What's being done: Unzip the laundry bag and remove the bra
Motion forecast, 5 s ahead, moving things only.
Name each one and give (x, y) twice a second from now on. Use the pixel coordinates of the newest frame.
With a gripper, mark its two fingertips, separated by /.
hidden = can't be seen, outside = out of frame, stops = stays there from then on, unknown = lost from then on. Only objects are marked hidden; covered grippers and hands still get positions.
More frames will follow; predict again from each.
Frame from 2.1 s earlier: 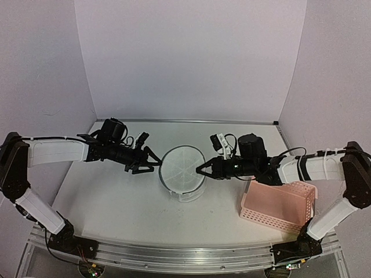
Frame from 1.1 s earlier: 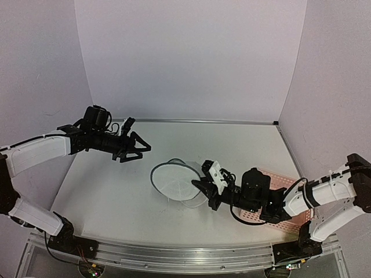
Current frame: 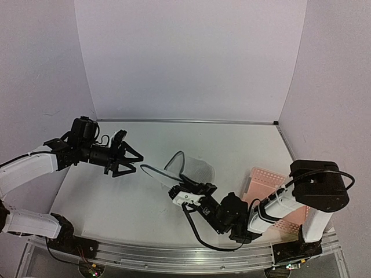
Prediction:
white mesh laundry bag: (184, 173) (202, 179) (200, 184) (201, 186) (203, 190) (199, 197) stops
taupe bra: (197, 173) (214, 178) (211, 178) (210, 178) (210, 178) (210, 179) (210, 180) (210, 180) (210, 180) (210, 180) (207, 181)
robot's left gripper: (136, 169)/(143, 159) (137, 169)/(144, 159) (138, 173)/(144, 162) (139, 174)/(146, 164) (140, 175)/(147, 165) (141, 176)/(148, 166) (149, 187)/(158, 179) (159, 210)/(170, 204) (170, 212)/(179, 208) (173, 215)/(176, 214) (175, 210)/(175, 210)
robot's right gripper: (180, 178)/(181, 176) (177, 180)/(182, 174) (176, 198)/(185, 185) (185, 206)/(195, 188) (201, 219)/(209, 198) (214, 214)/(224, 193) (212, 170)/(228, 156) (215, 169)/(231, 158) (216, 174)/(233, 163) stops

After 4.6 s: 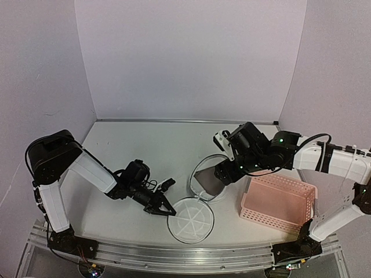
white mesh laundry bag: (201, 198) (197, 197) (193, 196) (186, 196) (184, 198) (183, 195) (179, 189) (172, 183) (166, 177) (163, 175) (162, 174)
pink plastic basket: (278, 201) (278, 201) (278, 201) (278, 201) (278, 201) (278, 201) (278, 201) (278, 201) (278, 201) (276, 198) (272, 191)
taupe bra: (211, 180) (207, 181) (203, 181) (196, 182) (194, 184) (194, 181) (190, 176) (183, 171) (177, 166) (174, 164) (173, 164)
robot's left gripper: (175, 215)/(175, 214) (174, 208)/(174, 208) (168, 206)/(168, 205) (158, 203)/(158, 203) (156, 206)/(156, 206) (158, 208)/(158, 208) (149, 192)/(149, 192) (142, 188)/(142, 188) (135, 183)/(135, 183) stops
robot's right gripper: (216, 174)/(232, 164) (216, 172)/(229, 163) (201, 175)/(213, 166) (195, 181)/(209, 171) (190, 187)/(204, 178) (206, 156)/(225, 149) (238, 172)/(259, 171) (241, 181)/(257, 184) (241, 180)/(251, 183) (244, 184)/(247, 185) (239, 183)/(241, 183)

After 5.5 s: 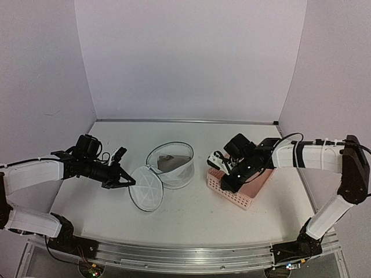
white mesh laundry bag: (162, 174) (162, 174) (162, 174) (162, 174) (163, 176) (165, 178) stops
pink plastic basket: (242, 178) (233, 173) (229, 174) stops
robot's left gripper: (134, 183)/(134, 182) (134, 183)/(134, 183) (134, 183)/(135, 183) (134, 183)/(135, 183) (135, 183)/(135, 183) (139, 188)/(139, 188) stops
robot's right gripper: (223, 188)/(224, 186) (228, 198)/(227, 196) (229, 201)/(229, 198) (231, 200)/(231, 189) (228, 170)/(231, 157) (214, 138)/(222, 129) (181, 142)/(189, 138) (167, 158)/(179, 153) (173, 169)/(187, 161) (175, 170)/(182, 166) (177, 168)/(178, 168)

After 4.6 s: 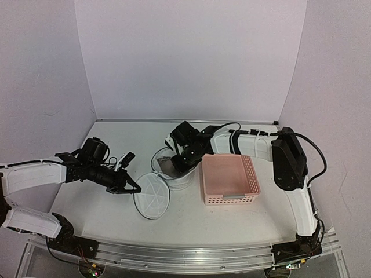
taupe bra: (174, 167) (175, 165) (179, 159) (183, 168) (193, 155) (205, 134) (227, 114) (230, 132) (227, 158) (224, 167) (223, 173)
robot's left gripper: (140, 190)/(140, 190) (140, 191)/(140, 191) (140, 191)/(140, 191) (140, 183)/(140, 183) stops
robot's right gripper: (177, 169)/(180, 167) (177, 166)/(178, 165) (182, 148)/(183, 148) (187, 164)/(188, 163) (193, 165)/(194, 164) (207, 121)/(208, 121) (237, 89)/(238, 89) (237, 103)/(238, 103) (234, 144)/(234, 144) (227, 155)/(228, 155) (223, 165)/(224, 164)

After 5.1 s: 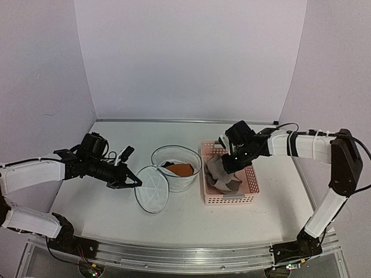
white mesh laundry bag: (168, 177) (169, 178) (169, 178) (169, 178) (166, 180) (164, 182) (166, 184) stops
robot's left gripper: (141, 184)/(141, 184) (141, 185)/(142, 185) (141, 185)/(142, 185) (141, 185)/(142, 185) (140, 191)/(140, 191) (138, 194)/(139, 194) stops
robot's right gripper: (226, 168)/(227, 168) (228, 180)/(235, 179) (231, 158)/(247, 154) (212, 142)/(229, 138) (174, 155)/(187, 151) (169, 166)/(176, 163) (171, 176)/(185, 168) (168, 182)/(182, 174) (177, 178)/(177, 178) (182, 171)/(182, 171) (171, 170)/(185, 164)

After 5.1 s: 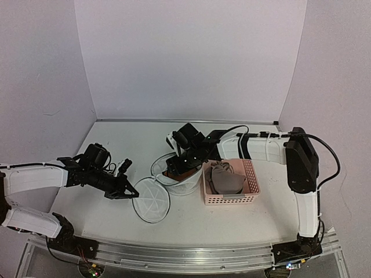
white mesh laundry bag: (166, 185) (166, 186) (166, 187) (166, 187) (164, 185) (163, 185) (165, 182) (167, 178) (170, 167) (165, 179) (159, 193)
orange bra with black trim: (179, 173) (179, 174) (178, 175) (178, 174) (173, 168) (172, 172) (163, 169) (156, 159) (156, 144) (156, 153) (156, 166)
robot's left gripper: (137, 195)/(138, 195) (137, 195)/(138, 195) (138, 196)/(138, 196) (138, 196)/(138, 196) (137, 196)/(137, 196) (134, 195)/(134, 194) (137, 184)/(138, 184) (139, 187)/(139, 187) (139, 185)/(140, 185) (130, 175)/(137, 172) (118, 161)/(127, 157)
robot's right gripper: (169, 171)/(184, 164) (169, 179)/(185, 172) (177, 178)/(178, 178) (175, 174)/(175, 174) (169, 162)/(169, 162) (173, 164)/(174, 164) (166, 168)/(166, 168) (155, 149)/(155, 149) (157, 128)/(157, 128) (165, 153)/(165, 153) (162, 161)/(162, 161)

